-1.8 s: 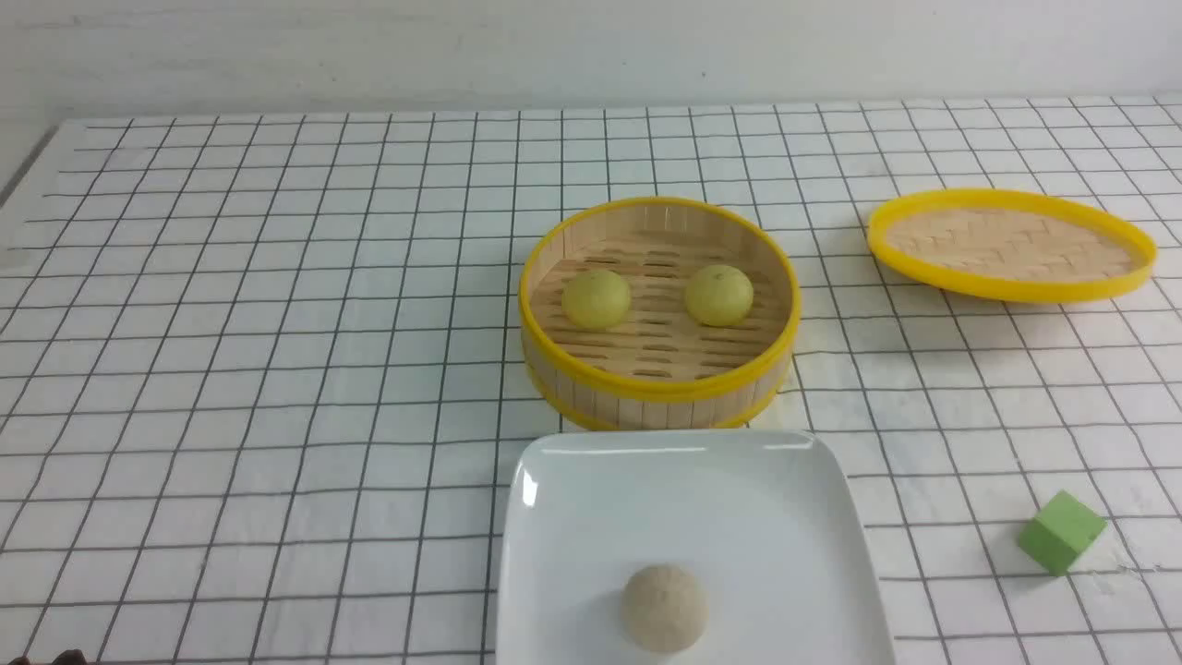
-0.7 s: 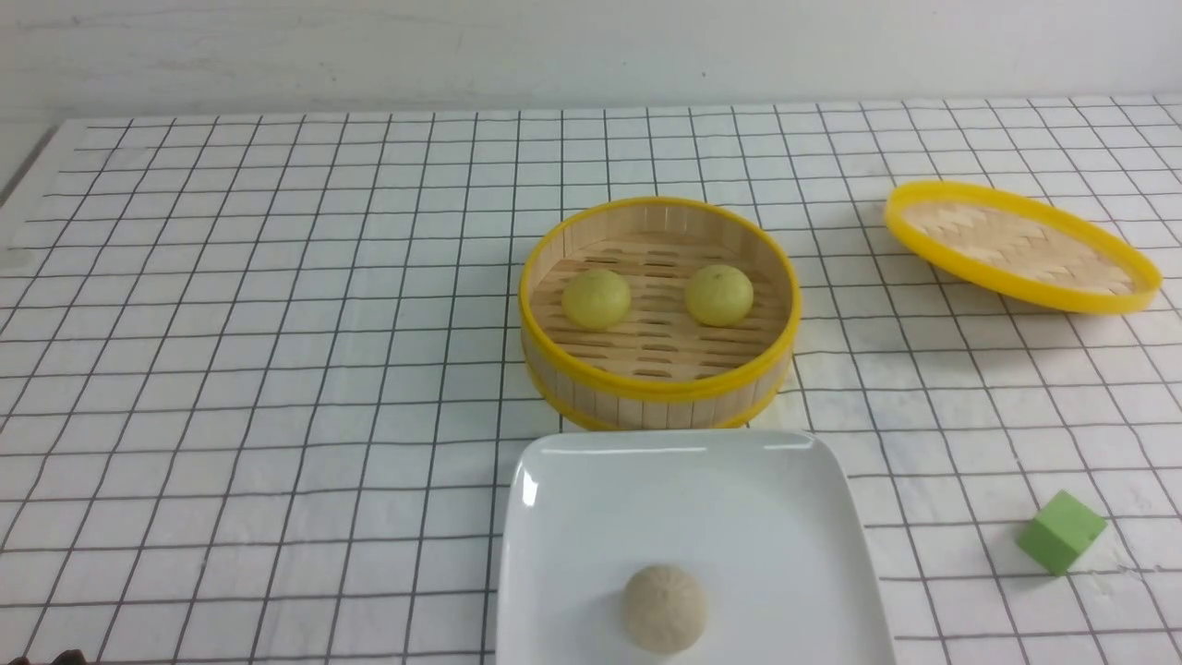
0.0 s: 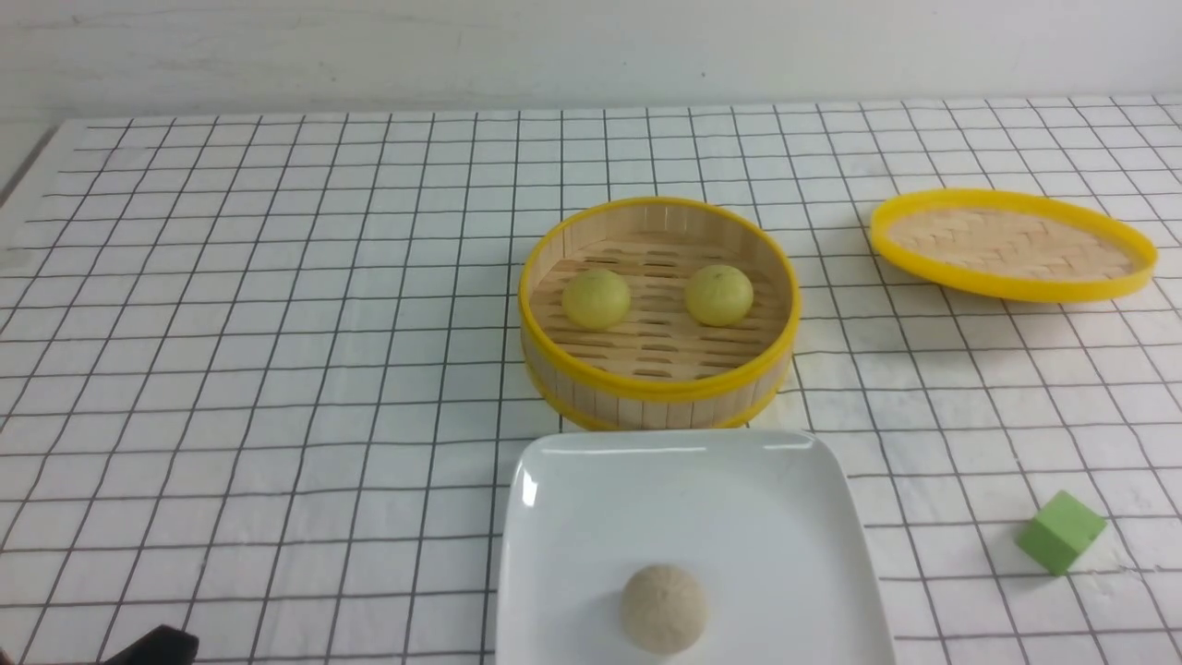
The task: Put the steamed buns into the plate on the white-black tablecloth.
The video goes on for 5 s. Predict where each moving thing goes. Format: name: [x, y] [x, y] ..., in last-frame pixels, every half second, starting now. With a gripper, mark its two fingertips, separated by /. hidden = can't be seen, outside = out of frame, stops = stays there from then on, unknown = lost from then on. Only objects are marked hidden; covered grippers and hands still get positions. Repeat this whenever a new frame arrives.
yellow steamed bun: [718, 296] [718, 296] [718, 296] [722, 296] [734, 291] [773, 300] [759, 423] [744, 547] stops
yellow steamed bun: [597, 299] [597, 299] [597, 299] [597, 299] [597, 299] [597, 299] [597, 299] [597, 299] [597, 299] [594, 293] [558, 297]
robot's left gripper: outside/[167, 647] [81, 557]/[81, 543] outside [196, 638]/[211, 633] [185, 640]/[222, 627] [183, 641]/[223, 626] [181, 620]/[224, 602] [315, 368]/[315, 368] [554, 258]/[597, 261] [576, 284]/[603, 288] [544, 131]/[547, 131]
robot's right gripper: outside outside [1025, 548]/[1027, 548] [745, 323]/[764, 319] [705, 292]/[729, 284] [765, 395]/[771, 393] [767, 498]/[816, 471] [1103, 564]/[1103, 564] [1090, 593]/[1091, 592] [1078, 586]/[1081, 584] [1072, 587]/[1077, 584]

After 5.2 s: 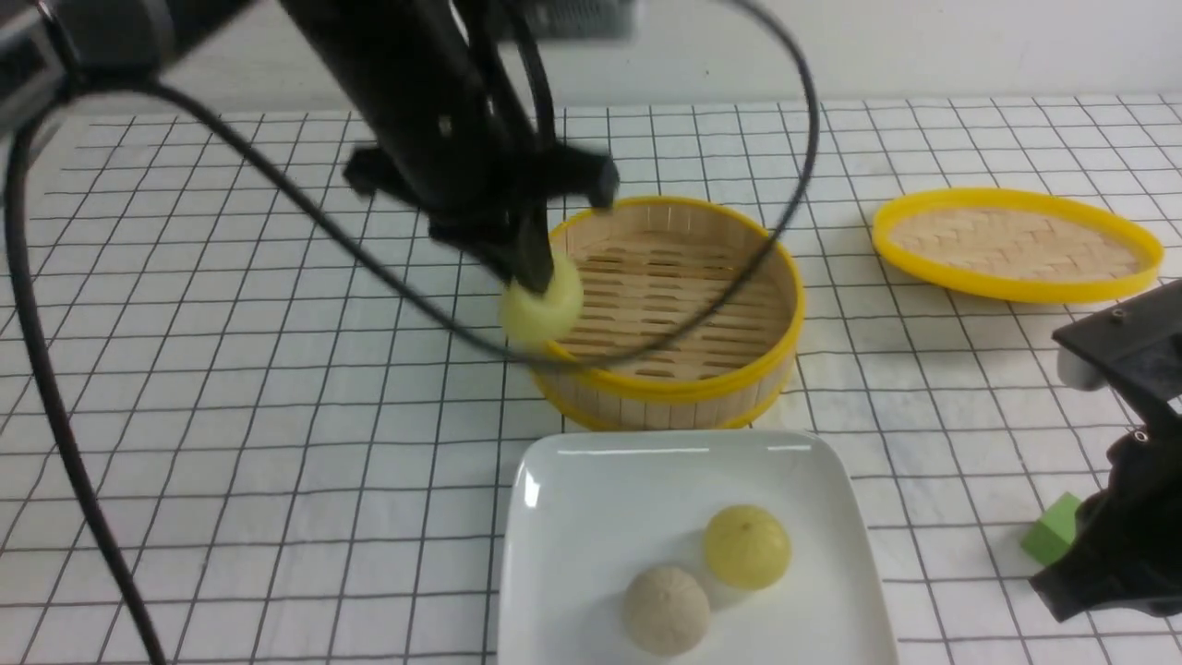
yellow steamed bun: [541, 299] [611, 509] [612, 534] stops
robot's left gripper: [539, 286]/[542, 286] [609, 487]/[641, 495] [600, 458]/[666, 475] [636, 453]/[637, 453] [639, 446]/[639, 446] [624, 377]/[624, 377] [370, 376]/[371, 376] [480, 468]/[482, 469] [402, 553]/[407, 554] [67, 636]/[75, 636] outside
robot's right gripper: [1071, 587]/[1077, 584] [1086, 568]/[1094, 564] outside outside outside outside outside stops

